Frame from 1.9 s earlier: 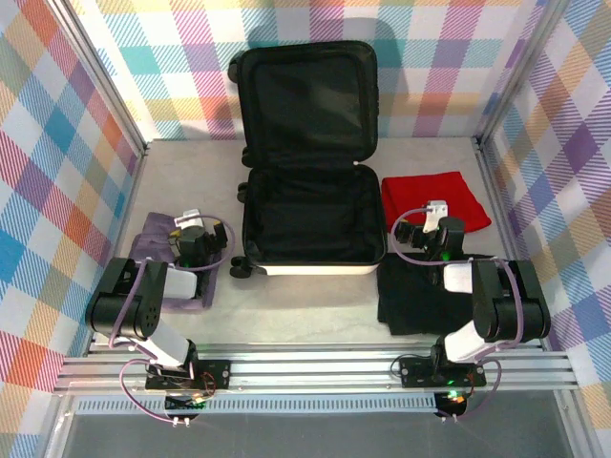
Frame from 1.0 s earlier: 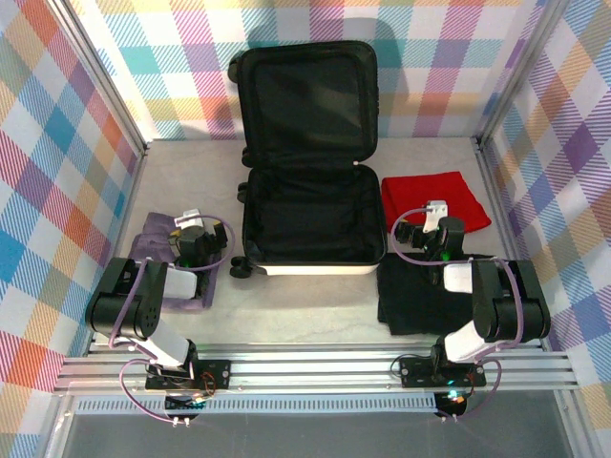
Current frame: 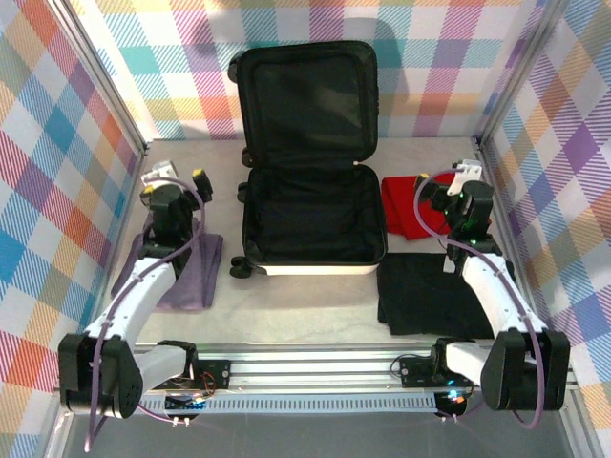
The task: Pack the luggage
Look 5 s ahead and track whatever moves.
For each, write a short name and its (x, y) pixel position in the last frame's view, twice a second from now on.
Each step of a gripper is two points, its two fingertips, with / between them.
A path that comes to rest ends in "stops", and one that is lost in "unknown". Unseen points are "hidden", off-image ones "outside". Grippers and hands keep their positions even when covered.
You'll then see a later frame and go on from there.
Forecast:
folded black garment: (446, 294) (446, 294) (446, 294) (446, 294) (446, 294) (446, 294) (449, 293) (451, 293) (454, 291) (457, 290) (462, 280)
robot's left gripper: (160, 186)/(196, 174) (164, 209)/(197, 192) (270, 257)/(304, 258) (358, 282)/(391, 289) (377, 303)/(410, 310) (382, 300)/(414, 307) (385, 298)/(417, 306) (386, 297)/(416, 306) (392, 296)/(418, 303) (405, 297)/(413, 299) (411, 292)/(413, 293)
robot's right gripper: (426, 177)/(462, 181) (397, 177)/(430, 179) (428, 216)/(456, 235) (464, 227)/(483, 255) (475, 237)/(491, 268) (481, 250)/(499, 281) (497, 262)/(517, 294) (493, 276)/(514, 306) (488, 279)/(509, 308) (494, 284)/(501, 294) (496, 277)/(499, 281)

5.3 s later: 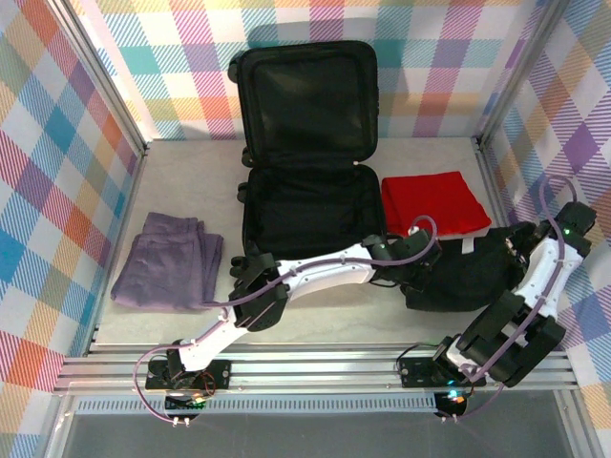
folded black garment: (465, 272) (438, 233) (376, 203) (328, 199) (317, 210) (314, 215) stops
robot's left gripper: (419, 276)/(421, 277) (400, 226)/(402, 227) (332, 188)/(334, 188) (279, 199)/(281, 199) (272, 205)/(274, 205) (257, 205)/(280, 204) (268, 196)/(290, 194) (286, 212)/(305, 210) (283, 216)/(303, 214) (286, 222)/(304, 220) (287, 216)/(306, 215)
robot's right gripper: (511, 248)/(514, 252) (498, 217)/(501, 221) (421, 184)/(424, 187) (365, 181)/(369, 183) (359, 189)/(362, 191) (348, 178)/(369, 188) (344, 186)/(366, 192) (343, 207)/(364, 209) (349, 217)/(365, 217) (356, 222)/(360, 222) (350, 228)/(363, 228)

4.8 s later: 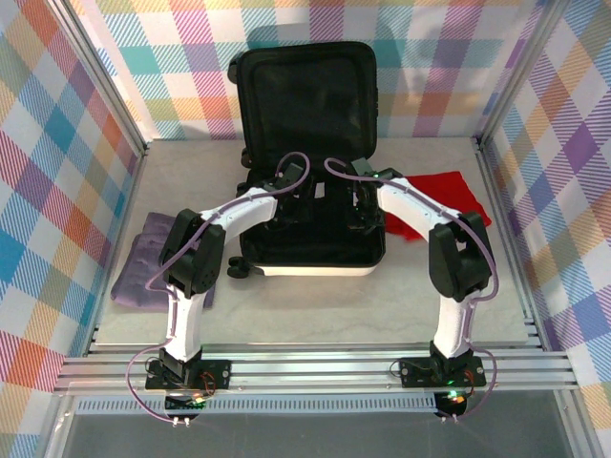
folded purple garment: (169, 263) (169, 263) (169, 263) (169, 263) (169, 263) (169, 262) (169, 254) (171, 249) (171, 248) (177, 238) (192, 214)
robot's left gripper: (287, 217)/(306, 215) (287, 209)/(306, 207) (258, 202)/(279, 198) (198, 246)/(224, 240) (187, 273)/(214, 263) (191, 277)/(216, 265) (190, 259)/(213, 248) (191, 237)/(216, 227) (193, 250)/(217, 244) (199, 247)/(200, 246) (187, 219)/(189, 219)
robot's right gripper: (355, 229)/(359, 229) (345, 208)/(362, 208) (330, 210)/(342, 210) (328, 215)/(343, 215) (328, 203)/(347, 202) (330, 207)/(350, 206) (331, 205)/(351, 204) (331, 207)/(354, 206) (331, 206)/(356, 205) (335, 207)/(360, 205) (336, 204)/(362, 202)

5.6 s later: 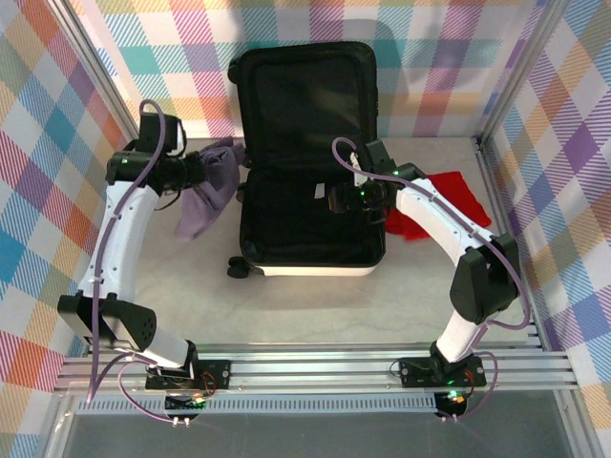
folded purple garment: (210, 186) (251, 157) (284, 171) (297, 180) (306, 177) (313, 187) (324, 201) (329, 210) stops
robot's left gripper: (194, 175)/(197, 175) (236, 132)/(238, 132) (288, 151)/(290, 150) (300, 170)/(302, 169) (308, 149)/(310, 149) (308, 175)/(310, 175) (334, 194)/(337, 194) (344, 211)/(349, 211) (322, 201)/(347, 204) (282, 181)/(306, 180) (302, 192)/(322, 191)
robot's right gripper: (337, 204)/(363, 202) (324, 202)/(348, 202) (308, 179)/(330, 181) (302, 175)/(320, 181) (296, 167)/(309, 175) (346, 175)/(360, 186) (362, 171)/(376, 182) (360, 187)/(375, 199) (362, 186)/(379, 198) (363, 199)/(385, 210) (353, 215)/(376, 226)

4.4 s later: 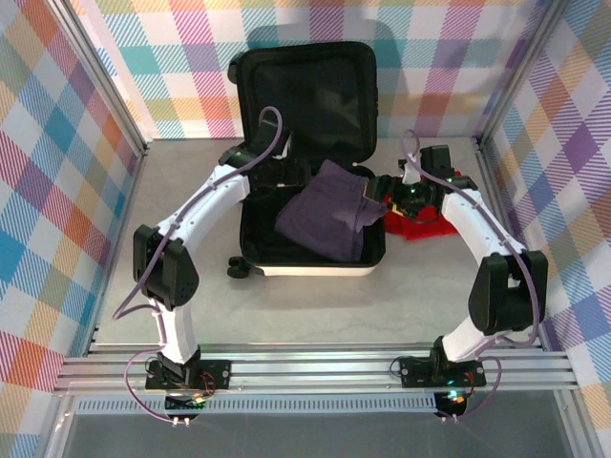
robot's left gripper: (280, 177)/(305, 176) (300, 192)/(320, 192) (311, 195)/(327, 193) (309, 202)/(311, 202) (301, 206)/(304, 205) (306, 213)/(313, 213) (307, 218)/(315, 217) (296, 215)/(311, 214) (290, 209)/(306, 208) (286, 215)/(302, 214) (285, 215)/(301, 214)
robot's right gripper: (365, 195)/(387, 206) (355, 216)/(378, 226) (347, 209)/(368, 218) (348, 203)/(353, 204) (341, 203)/(345, 204) (346, 209)/(356, 211) (352, 200)/(367, 202) (348, 197)/(374, 200) (352, 186)/(382, 188) (349, 190)/(376, 192) (347, 193)/(370, 194)

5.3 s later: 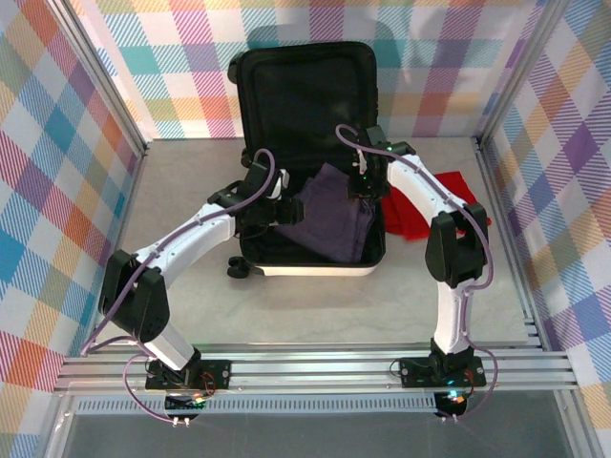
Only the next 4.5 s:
robot's left gripper: (284, 214)/(300, 213) (264, 210)/(281, 208) (261, 207)/(278, 205) (266, 212)/(283, 210) (275, 215)/(291, 213) (285, 212)/(300, 210) (282, 209)/(298, 207) (280, 212)/(296, 210) (285, 213)/(300, 211) (288, 215)/(304, 214)
robot's right gripper: (353, 196)/(364, 196) (341, 198)/(344, 197) (327, 199)/(329, 198) (345, 197)/(353, 195) (349, 180)/(366, 177) (342, 207)/(355, 206) (327, 215)/(339, 215) (316, 217)/(328, 217) (335, 201)/(350, 199) (352, 211)/(366, 209)

